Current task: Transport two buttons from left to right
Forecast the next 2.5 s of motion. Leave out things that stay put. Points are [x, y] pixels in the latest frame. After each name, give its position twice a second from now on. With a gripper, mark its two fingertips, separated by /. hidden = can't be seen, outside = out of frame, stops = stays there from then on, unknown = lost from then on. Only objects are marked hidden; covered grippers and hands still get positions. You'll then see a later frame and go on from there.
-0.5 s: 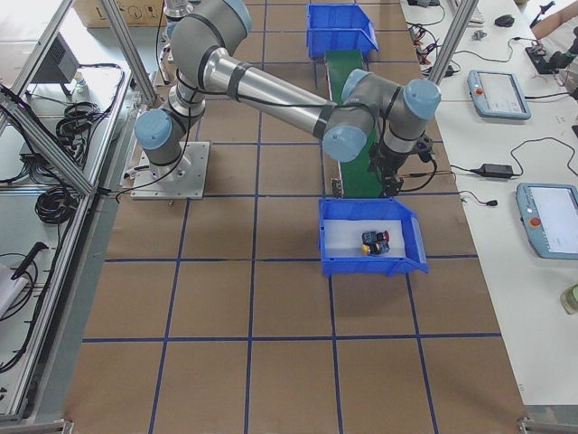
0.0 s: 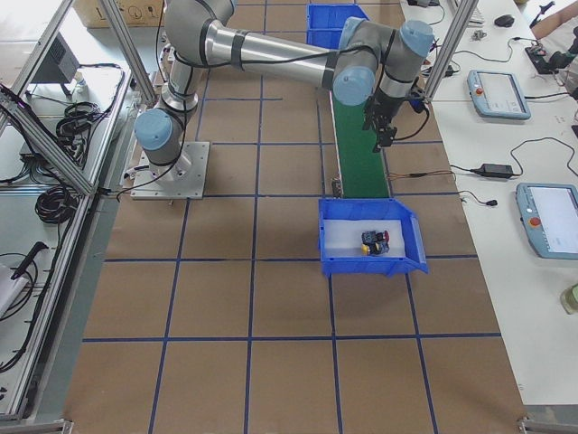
black robot gripper: [378, 152]/[375, 150] [351, 103]/[349, 101] [338, 80]/[337, 78] [335, 74]/[334, 72] stops

